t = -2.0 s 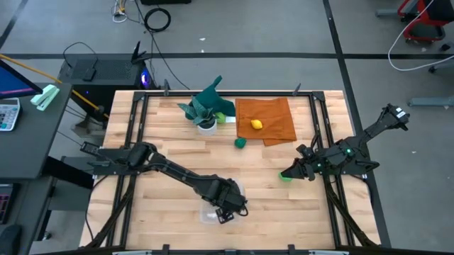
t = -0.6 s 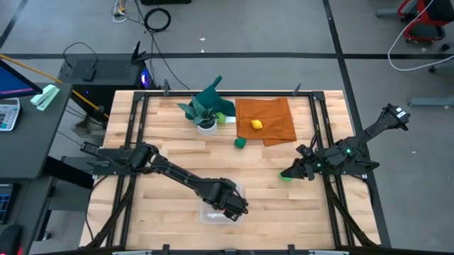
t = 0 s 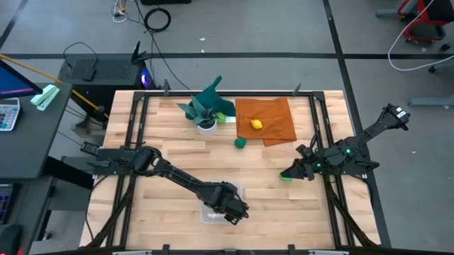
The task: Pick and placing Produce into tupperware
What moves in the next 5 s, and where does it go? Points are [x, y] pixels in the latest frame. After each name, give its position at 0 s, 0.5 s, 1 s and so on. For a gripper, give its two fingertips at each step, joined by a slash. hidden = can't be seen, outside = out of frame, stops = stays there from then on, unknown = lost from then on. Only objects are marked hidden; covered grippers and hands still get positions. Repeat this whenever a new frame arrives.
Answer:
robot's left gripper: [218, 204]/[229, 213] [221, 203]/[231, 212] [237, 187]/[245, 198] [247, 190]/[253, 198] [238, 181]/[240, 184] [215, 160]/[216, 160] [201, 148]/[201, 148] stops
robot's right gripper: [282, 175]/[281, 174] [282, 175]/[281, 174] [282, 175]/[281, 174] [282, 175]/[281, 174] [282, 175]/[281, 174] [279, 168]/[279, 167] [274, 151]/[274, 150] [267, 142]/[268, 140] [281, 158]/[283, 153] [286, 173]/[291, 161] [286, 180]/[289, 165]

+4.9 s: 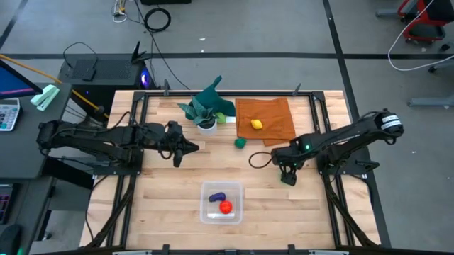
light green round fruit: [286, 175] [286, 175] [286, 175] [286, 175] [285, 175] [284, 175] [276, 173] [264, 170] [250, 172] hidden hidden
robot's right gripper: [285, 179]/[290, 165] [287, 183]/[288, 166] [287, 187]/[288, 172] [286, 186]/[288, 173] [286, 184]/[288, 176] [286, 183]/[288, 176] [273, 181]/[275, 174] [267, 178]/[268, 170] [250, 181]/[249, 172] [232, 190]/[231, 181] [228, 200]/[228, 192]

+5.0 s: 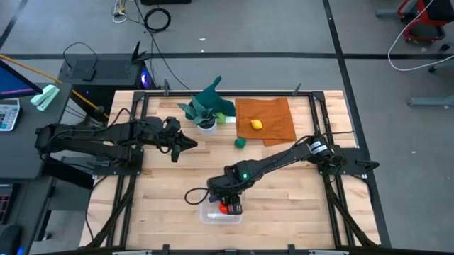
robot's left gripper: [197, 143]/[197, 145] [197, 144]/[197, 145] [197, 145]/[197, 146] [197, 145]/[197, 146] [197, 145]/[197, 146] [197, 145]/[197, 146] [197, 145]/[197, 146] [197, 145]/[197, 146] [196, 147]/[196, 149] [191, 142]/[191, 143] [190, 135]/[190, 136]
robot's right gripper: [228, 200]/[228, 192] [225, 199]/[225, 191] [228, 204]/[224, 196] [226, 197]/[221, 190] [229, 199]/[224, 192] [230, 199]/[224, 191] [232, 197]/[225, 187] [229, 189]/[224, 177] [233, 167]/[232, 155] [258, 152]/[260, 142] [273, 144]/[275, 135]

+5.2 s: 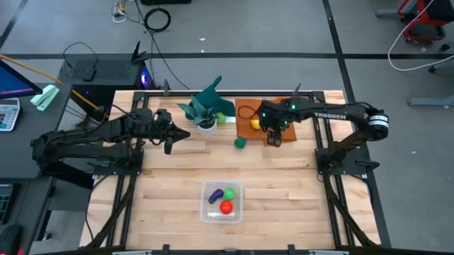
robot's right gripper: [269, 135]/[272, 127] [264, 125]/[267, 117] [254, 121]/[258, 114] [251, 124]/[258, 115] [254, 128]/[263, 118] [250, 128]/[260, 119] [249, 130]/[258, 121] [250, 129]/[257, 122] [253, 129]/[258, 123] [254, 127]/[257, 124] [256, 121]/[259, 117]

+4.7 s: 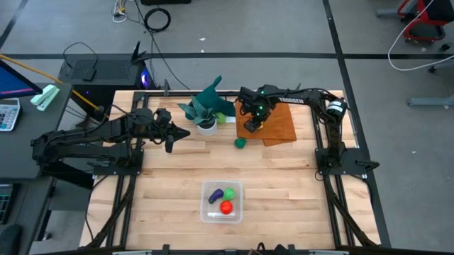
yellow lemon: [258, 123] hidden hidden hidden [268, 169] hidden [228, 196] [222, 198] [216, 203] hidden hidden
robot's left gripper: [190, 133]/[190, 133] [190, 133]/[190, 133] [190, 133]/[190, 133] [190, 133]/[190, 134] [190, 138]/[190, 138] [188, 145]/[188, 145] [188, 145]/[188, 145] [185, 147]/[185, 148] stops
robot's right gripper: [255, 126]/[259, 123] [259, 119]/[262, 115] [271, 126]/[274, 121] [273, 146]/[275, 140] [270, 175]/[272, 169] [265, 216]/[266, 210] [240, 203]/[240, 196] [227, 199]/[227, 192] [219, 203]/[217, 197] [217, 208]/[215, 201] [216, 210]/[213, 204]

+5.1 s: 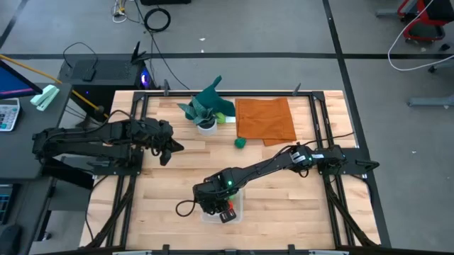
robot's right gripper: [217, 209]/[215, 204] [217, 210]/[214, 204] [216, 211]/[213, 204] [216, 212]/[213, 204] [217, 213]/[213, 204] [221, 208]/[217, 199] [229, 177]/[227, 168] [247, 153]/[248, 144] [265, 151]/[266, 142] [254, 148]/[254, 140] [251, 145]/[249, 137]

